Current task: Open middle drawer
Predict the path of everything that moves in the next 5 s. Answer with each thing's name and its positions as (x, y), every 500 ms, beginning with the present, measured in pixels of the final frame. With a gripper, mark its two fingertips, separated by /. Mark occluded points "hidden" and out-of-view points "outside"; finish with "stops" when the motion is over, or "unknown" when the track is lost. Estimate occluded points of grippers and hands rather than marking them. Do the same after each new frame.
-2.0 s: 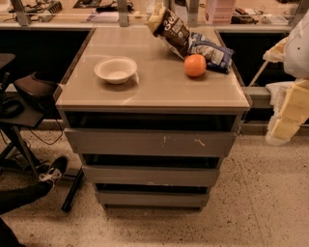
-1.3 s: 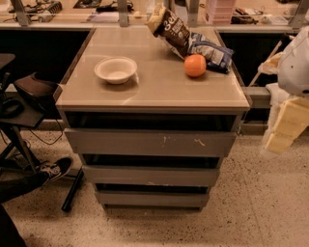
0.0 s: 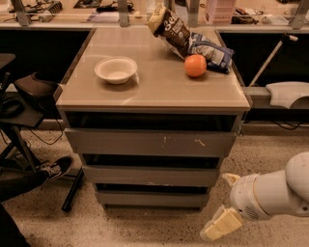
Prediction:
robot gripper: (224, 176)/(203, 236) (219, 175)/(197, 230) (214, 174)/(190, 224) (194, 178)/(174, 236) (188, 180)/(169, 239) (186, 174)/(167, 229) (189, 164)/(168, 211) (187, 161)/(166, 206) (185, 159)/(164, 200) (184, 158)/(163, 194) (186, 158)/(165, 192)

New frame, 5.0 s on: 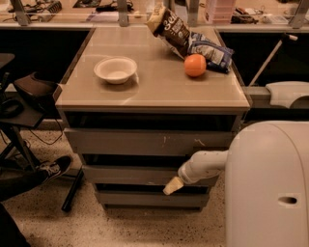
gray wooden drawer: (151, 168) (151, 169) (151, 169) (151, 171) (151, 171) (150, 173) (151, 175) (151, 176) (151, 177) (151, 178) (151, 180)
robot gripper: (186, 158)/(165, 192) (183, 161)/(165, 188) (178, 171)/(170, 181) (178, 172)/(171, 181) (178, 173)/(171, 182) (178, 176)/(172, 184) (179, 179)/(172, 187) (179, 181)/(172, 189) (179, 181)/(173, 190) (179, 184)/(173, 193) (179, 187)/(173, 196)

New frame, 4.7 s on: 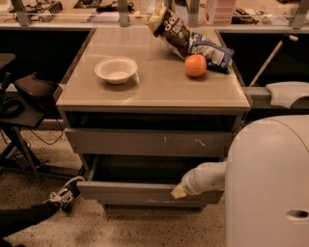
gray wooden drawer: (151, 179) (151, 181) (150, 183) (150, 184) (150, 185) stops
robot gripper: (179, 185)/(173, 194) (179, 188)/(173, 197) (180, 191)/(174, 200) (180, 194)/(174, 203) (181, 197)/(175, 205) (182, 199)/(175, 208) (182, 201)/(176, 210) (182, 203)/(176, 211) (182, 204)/(176, 212) (183, 205)/(177, 211) (189, 215)/(183, 221)

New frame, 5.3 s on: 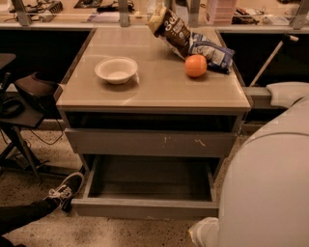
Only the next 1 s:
robot gripper: (195, 225)/(190, 231) (197, 223)/(187, 233) (204, 220)/(182, 237)

